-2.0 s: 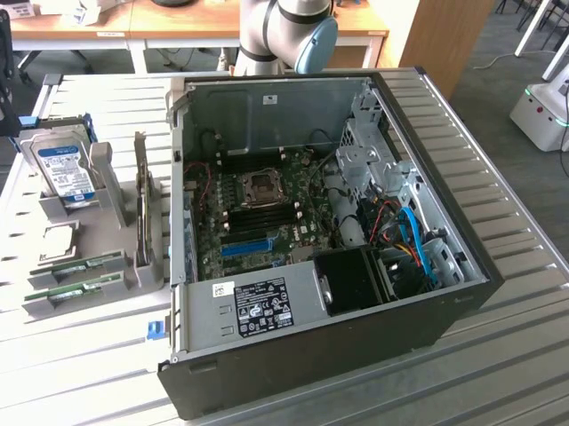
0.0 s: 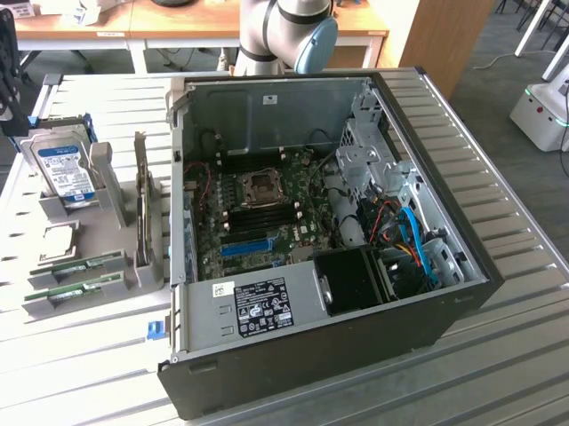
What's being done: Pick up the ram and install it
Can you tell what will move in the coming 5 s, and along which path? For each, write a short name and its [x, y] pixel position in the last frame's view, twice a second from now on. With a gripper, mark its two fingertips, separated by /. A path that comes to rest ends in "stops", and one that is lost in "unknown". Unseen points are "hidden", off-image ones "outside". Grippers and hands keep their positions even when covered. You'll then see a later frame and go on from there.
black robot gripper: [17, 135]/[20, 127] [17, 135]/[20, 127] [17, 135]/[20, 127] [17, 135]/[20, 127] [18, 137]/[21, 129] [20, 142]/[24, 133] [23, 146]/[26, 137] [25, 150]/[28, 141] [29, 158]/[32, 149] [32, 165]/[35, 155] [35, 170]/[38, 161]

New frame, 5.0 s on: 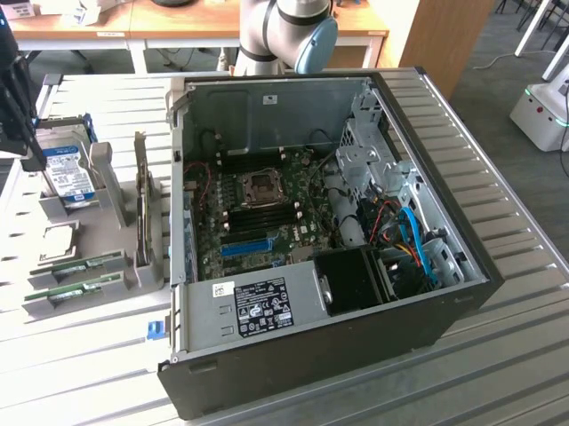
black robot gripper: [35, 170]/[38, 161] [37, 175]/[41, 165] [40, 180]/[44, 170] [42, 184]/[46, 173] [42, 185]/[47, 174] [42, 187]/[47, 173] [41, 189]/[48, 173] [40, 193]/[47, 174] [38, 199]/[45, 179] [36, 205]/[44, 185] [34, 211]/[42, 190]

